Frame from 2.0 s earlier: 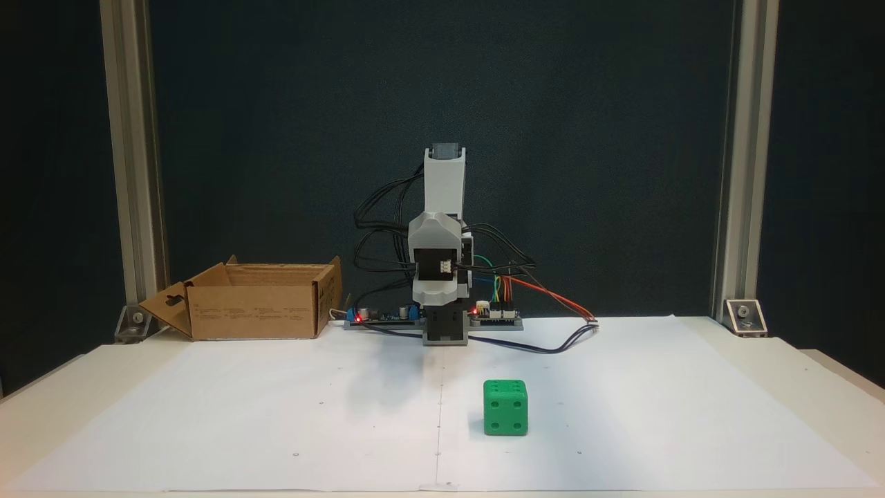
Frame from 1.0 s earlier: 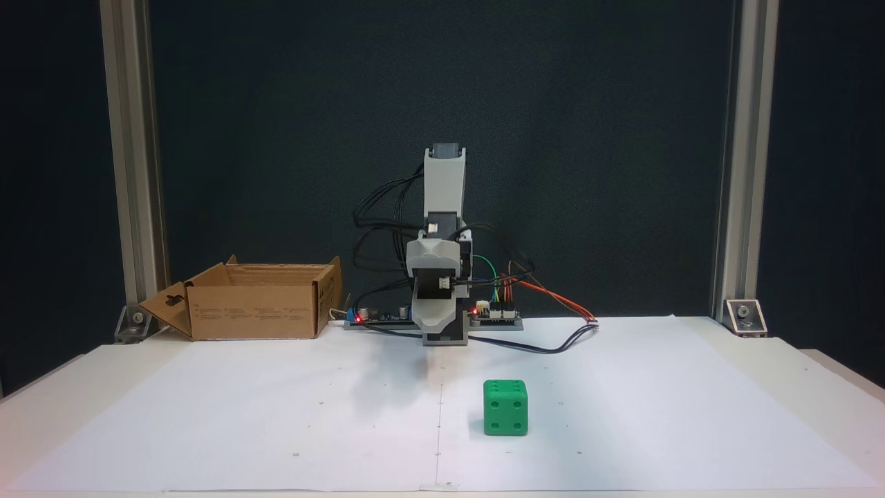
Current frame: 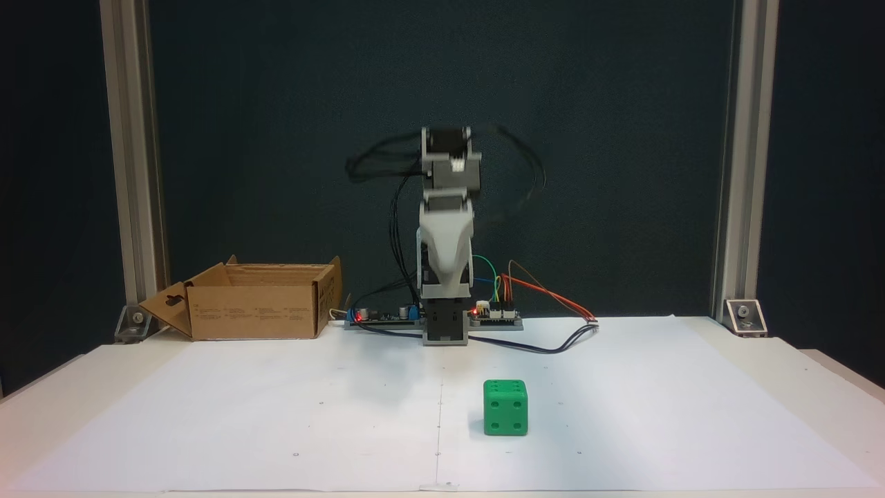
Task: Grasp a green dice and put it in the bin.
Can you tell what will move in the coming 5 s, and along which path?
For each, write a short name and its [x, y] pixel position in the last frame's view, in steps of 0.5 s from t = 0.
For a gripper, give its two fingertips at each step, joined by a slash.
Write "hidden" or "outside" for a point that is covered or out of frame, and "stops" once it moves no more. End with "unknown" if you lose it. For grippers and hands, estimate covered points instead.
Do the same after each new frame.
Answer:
gripper: [458, 255]/[457, 288] [482, 227]/[483, 257] [518, 264]/[516, 288] [536, 313]/[531, 328] [534, 314]/[534, 328] [530, 313]/[532, 328] [533, 349]/[533, 355] [533, 389]/[532, 385] [532, 413]/[531, 403] [533, 440]/[531, 425] [532, 451]/[531, 434]

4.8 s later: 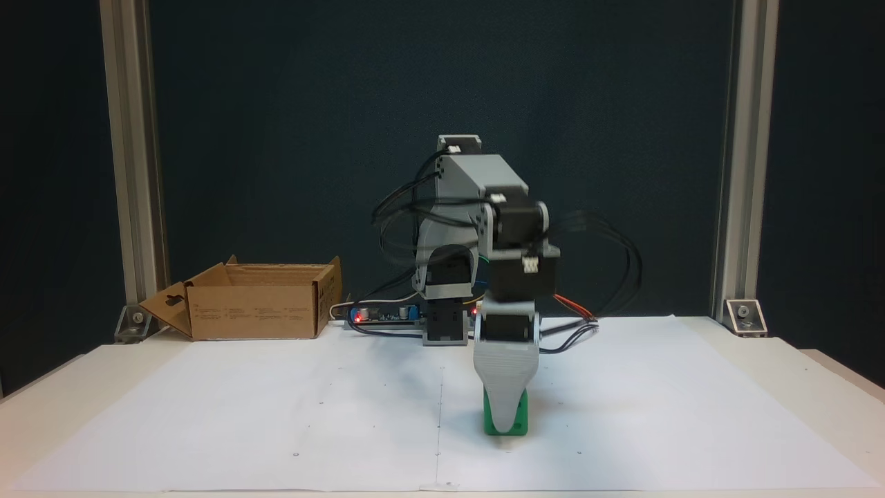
green dice: [506, 408] [506, 408] [506, 408] [506, 408] [487, 373] [416, 283] [319, 235] [264, 266] hidden hidden hidden
gripper: [532, 448]/[531, 431] [533, 452]/[531, 434] [532, 462]/[531, 443] [527, 466]/[526, 447] [524, 463]/[524, 453] [431, 273]/[444, 285] [237, 222]/[259, 238] [213, 252]/[232, 263] [211, 285]/[231, 296] [181, 140]/[205, 181] [284, 74]/[301, 142]

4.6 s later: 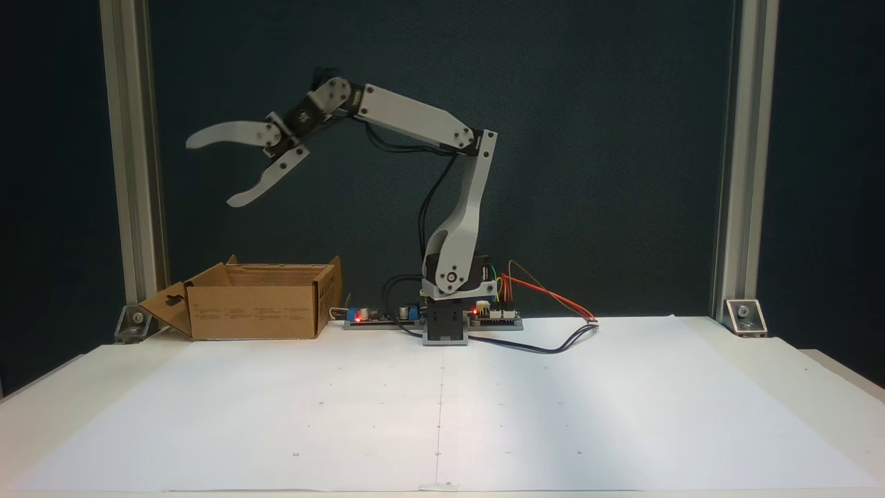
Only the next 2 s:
gripper: [174, 116]/[198, 164] [355, 85]/[366, 154] [430, 192]/[432, 254] [429, 218]/[430, 279] [434, 181]/[433, 239]

